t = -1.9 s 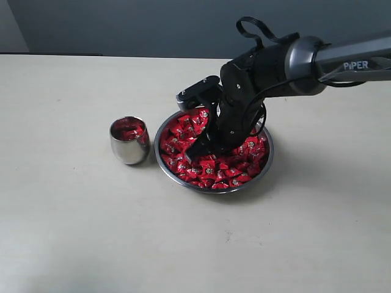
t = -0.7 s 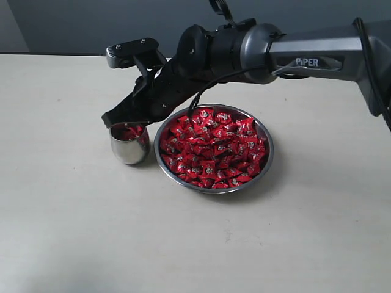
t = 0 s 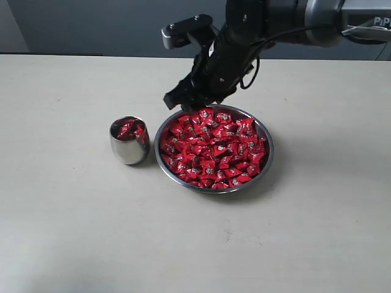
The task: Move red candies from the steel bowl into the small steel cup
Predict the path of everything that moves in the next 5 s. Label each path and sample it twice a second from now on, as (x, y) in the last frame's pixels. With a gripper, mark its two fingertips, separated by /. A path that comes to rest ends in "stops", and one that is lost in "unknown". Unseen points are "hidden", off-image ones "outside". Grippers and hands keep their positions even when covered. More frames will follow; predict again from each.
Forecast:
red wrapped candy: (208, 169) (208, 169) (208, 169) hidden hidden hidden (130, 132) stops
robot's right gripper: (179, 113)/(200, 104) (205, 147)/(224, 136) (194, 169)/(214, 158) (198, 178)/(207, 172) (184, 137)/(194, 132) (124, 117)/(135, 113) (113, 128)/(135, 119) (150, 122)/(171, 109) (213, 146)/(232, 133) (205, 147)/(223, 134) (187, 134)/(207, 124)

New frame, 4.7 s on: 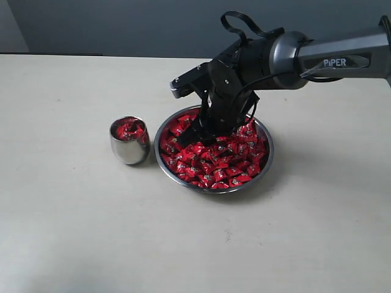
red wrapped candy: hidden hidden (200, 130) hidden (199, 127) (187, 125) (168, 120) (148, 115) (133, 126) (129, 126) (129, 126)
robot's right gripper: (201, 145)/(219, 133) (190, 127)/(210, 119) (185, 132)/(205, 125) (196, 132)/(196, 132) (194, 112)/(196, 111) (187, 137)/(204, 131) (193, 113)/(193, 113) (147, 106)/(147, 105) (129, 118)/(129, 118) (118, 118)/(138, 109) (198, 116)/(217, 108)

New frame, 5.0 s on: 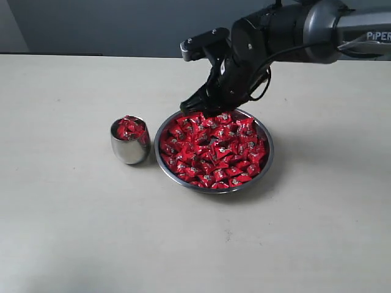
red wrapped candy: (201, 140) (199, 140) (198, 140) (197, 118) (145, 110) (128, 136) (128, 132) (129, 131) stops
robot's right gripper: (198, 116)/(217, 108) (193, 136)/(211, 130) (189, 143)/(209, 138) (195, 120)/(196, 120) (149, 108)/(150, 108) (132, 133)/(133, 132) (124, 125)/(130, 122) (122, 131)/(142, 120) (195, 132)/(212, 121) (202, 129)/(219, 122) (212, 126)/(212, 126)

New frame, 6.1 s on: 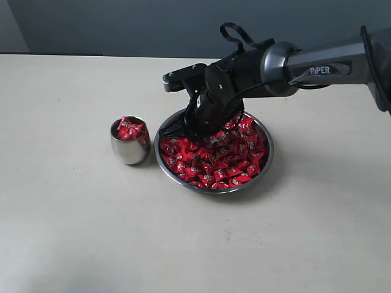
red wrapped candy: (188, 146) (187, 150) (188, 146) (190, 142) (189, 146) (186, 109) (161, 120) (135, 130) (124, 131) (123, 126) (123, 126)
robot's right gripper: (187, 140)/(195, 137) (182, 144)/(195, 138) (189, 140)/(189, 140) (188, 130)/(189, 130) (188, 146)/(191, 145) (181, 110)/(181, 110) (122, 107)/(122, 107) (117, 129)/(117, 129) (112, 135)/(128, 125) (137, 95)/(155, 84) (213, 115)/(229, 109)

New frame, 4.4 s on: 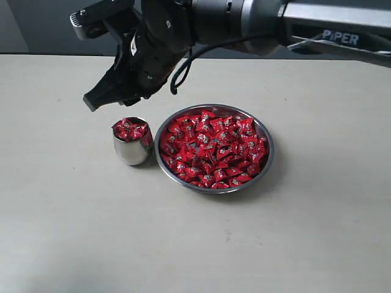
red wrapped candy: (203, 138) (203, 138) (203, 138) (202, 137) (191, 119) (154, 108) (132, 118) (130, 124) (130, 120) stops
robot's right gripper: (112, 100)/(131, 90) (212, 111)/(228, 104) (197, 135)/(212, 129) (193, 145)/(204, 140) (195, 120)/(195, 120) (140, 105)/(140, 105) (129, 120)/(129, 120) (122, 121)/(137, 114) (190, 90)/(190, 90) (329, 102)/(330, 102) (345, 124)/(346, 124)

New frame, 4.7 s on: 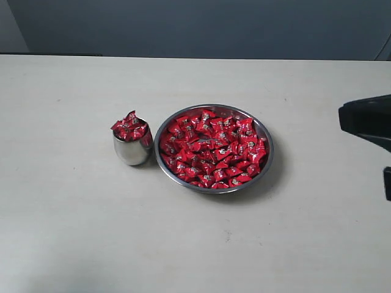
robot's right gripper: (347, 116)/(347, 115) (348, 127)/(348, 127) (376, 141)/(376, 141) outside outside outside stops

